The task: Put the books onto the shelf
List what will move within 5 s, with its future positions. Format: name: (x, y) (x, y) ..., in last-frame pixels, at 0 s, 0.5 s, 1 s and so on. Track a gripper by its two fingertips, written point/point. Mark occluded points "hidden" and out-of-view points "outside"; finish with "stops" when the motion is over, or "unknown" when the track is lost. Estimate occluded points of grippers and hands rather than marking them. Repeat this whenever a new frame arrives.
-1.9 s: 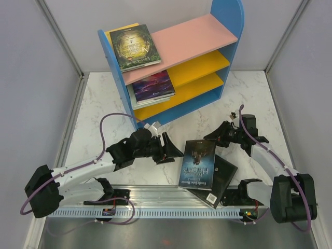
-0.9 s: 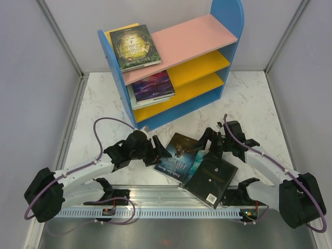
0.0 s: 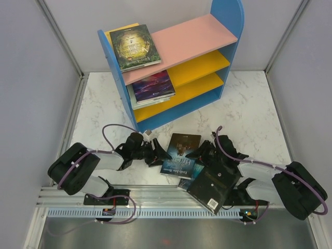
dark blue Wuthering Heights book: (181, 156) (185, 155) (180, 151) (176, 146) (172, 141) (167, 139) (165, 136) (162, 128) (156, 117) (152, 107) (147, 97)
robot's left gripper: (165, 163)/(171, 158) (157, 156)/(162, 151) (156, 158)/(161, 153) (160, 152)/(162, 147) (164, 145)/(164, 144) (159, 143)/(159, 141) (155, 140)/(156, 138) (157, 138)/(158, 136) (155, 154)/(161, 144) (149, 159)/(155, 149) (145, 162)/(152, 151)
robot's right gripper: (187, 158)/(188, 159) (190, 155)/(192, 157) (186, 149)/(186, 150) (184, 147)/(184, 149) (181, 142)/(181, 144) (176, 149)/(176, 155) (172, 148)/(173, 152) (178, 131)/(179, 134) (172, 111)/(174, 114) (165, 103)/(166, 106) (158, 97)/(160, 102)

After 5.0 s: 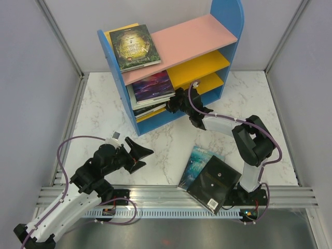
black book with barcode: (214, 185) (214, 185) (214, 185) (212, 184) (210, 183) (191, 181) (177, 179) (177, 179) (176, 179) (176, 176) (177, 172)
teal ocean-cover book: (201, 173) (201, 173) (201, 173) (199, 172) (197, 171) (177, 171) (160, 171) stops
robot's left gripper: (145, 162)/(152, 151) (145, 163)/(153, 152) (156, 162)/(165, 153) (178, 167)/(190, 162) (169, 172)/(181, 167) (159, 175)/(170, 170) (157, 177)/(168, 171) (156, 179)/(168, 173) (162, 178)/(172, 172) (166, 177)/(168, 175) (167, 175)/(170, 173)
robot's right gripper: (158, 97)/(160, 102) (164, 109)/(174, 120) (194, 133)/(209, 141) (216, 165)/(234, 171) (212, 164)/(230, 169) (177, 160)/(193, 165) (184, 153)/(199, 159) (192, 172)/(204, 182) (181, 171)/(191, 181) (184, 170)/(191, 178) (183, 165)/(189, 173)

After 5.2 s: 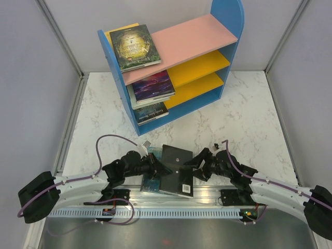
black book with barcode: (177, 171) (171, 162) (167, 157) (168, 149) (174, 132) (173, 119) (164, 111) (156, 104) (157, 104) (160, 106) (154, 102)
robot's left gripper: (171, 172)/(172, 172) (164, 164)/(165, 163) (161, 161)/(162, 159) (160, 154)/(160, 152) (157, 160)/(160, 155) (152, 165)/(157, 161) (151, 167)/(156, 163) (145, 169)/(150, 165) (144, 171)/(148, 167) stops
robot's right gripper: (184, 165)/(189, 173) (183, 158)/(186, 170) (178, 160)/(180, 166) (175, 155)/(176, 157) (186, 136)/(187, 137) (185, 118)/(185, 119) (175, 114)/(176, 116) (161, 100)/(163, 104) (168, 104)/(173, 114) (173, 118)/(177, 124) (172, 116)/(173, 118)

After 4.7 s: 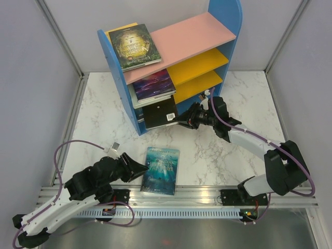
black book with barcode: (159, 106) (150, 99) (147, 97) stops
teal ocean-cover book: (160, 171) (160, 171) (160, 171) (160, 171) (163, 170) (166, 168) (169, 166) (169, 161) (168, 156) (168, 151) (169, 148)
robot's left gripper: (144, 171)/(147, 167) (144, 171)/(147, 168) (144, 172)/(148, 168) (139, 178)/(150, 169) (140, 176)/(153, 167) (154, 175)/(163, 169) (153, 175)/(158, 170) (154, 170)/(159, 163) (157, 164)/(160, 157) (165, 152)/(165, 150) (162, 151)/(161, 148)
robot's right gripper: (174, 120)/(176, 121) (167, 111)/(168, 113) (157, 108)/(163, 117) (182, 119)/(190, 127) (182, 168)/(192, 174) (169, 166)/(177, 173) (174, 168)/(175, 169) (180, 163)/(181, 165) (177, 161)/(178, 163) (174, 155)/(174, 156) (172, 158)/(172, 164)

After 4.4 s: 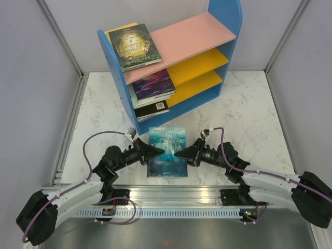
teal ocean-cover book: (168, 152) (169, 148) (170, 144) (171, 141) (175, 138) (178, 135) (181, 135) (197, 114) (200, 98) (198, 106) (195, 110)
robot's left gripper: (165, 153)/(165, 152) (162, 151)/(162, 149) (163, 144)/(163, 142) (168, 142)/(169, 139) (172, 140)/(173, 137) (176, 145)/(180, 138) (174, 153)/(182, 146) (153, 152)/(162, 147) (142, 157)/(150, 152) (138, 157)/(147, 151) (139, 156)/(149, 151)
robot's right gripper: (174, 156)/(174, 158) (173, 156)/(173, 162) (176, 161)/(177, 165) (182, 155)/(184, 159) (189, 149)/(190, 153) (192, 142)/(194, 144) (200, 141)/(202, 142) (212, 116)/(214, 119) (218, 98)/(218, 101) (220, 107)/(219, 110) (216, 116)/(216, 119)

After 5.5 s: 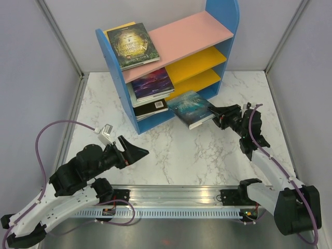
teal ocean-cover book: (192, 109) (180, 105) (167, 102) (155, 98) (149, 94) (148, 94) stops
robot's left gripper: (138, 156)/(148, 151) (135, 156)/(145, 151) (132, 155)/(142, 150) (123, 158)/(131, 154) (118, 162)/(127, 157) (116, 162)/(125, 157) (116, 162)/(125, 156) (118, 162)/(128, 156) (116, 152)/(131, 146) (114, 135)/(132, 130) (104, 122)/(121, 114)
robot's right gripper: (208, 107)/(208, 111) (215, 93)/(215, 96) (198, 96)/(199, 99) (171, 99)/(171, 103) (156, 96)/(157, 99) (154, 100)/(160, 109) (152, 116)/(162, 125) (155, 132)/(166, 134) (178, 131)/(189, 130) (193, 122)/(207, 121) (203, 121)/(217, 120)

